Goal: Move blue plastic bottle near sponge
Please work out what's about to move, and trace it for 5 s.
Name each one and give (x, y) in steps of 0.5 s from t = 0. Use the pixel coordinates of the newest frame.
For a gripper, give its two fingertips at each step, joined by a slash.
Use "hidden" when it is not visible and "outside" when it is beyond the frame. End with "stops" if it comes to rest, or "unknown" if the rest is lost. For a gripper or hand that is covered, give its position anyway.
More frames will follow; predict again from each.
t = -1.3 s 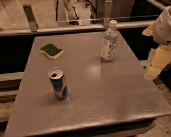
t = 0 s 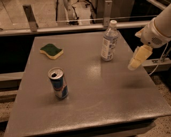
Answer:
clear plastic bottle: (110, 43) (110, 43) (110, 43) (110, 43) (110, 42) (110, 40) (105, 38) (98, 36) (85, 33) (72, 35) (65, 39)
robot gripper with yellow fingers: (131, 68)/(135, 35) (122, 65)/(128, 34) (112, 61)/(120, 33) (104, 56)/(113, 33) (103, 48)/(107, 39) (103, 46)/(107, 37) (99, 44)/(103, 35) (92, 42)/(97, 33) (80, 40)/(84, 31) (68, 42)/(72, 33) (61, 46)/(64, 37)

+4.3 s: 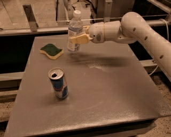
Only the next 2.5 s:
clear plastic bottle: (75, 33) (68, 38) (63, 40) (61, 42) stops
robot gripper with yellow fingers: (70, 40)/(74, 31) (63, 45)/(67, 35) (59, 47)/(62, 38) (57, 48)/(59, 39) (58, 53)/(59, 36) (59, 57)/(59, 34)

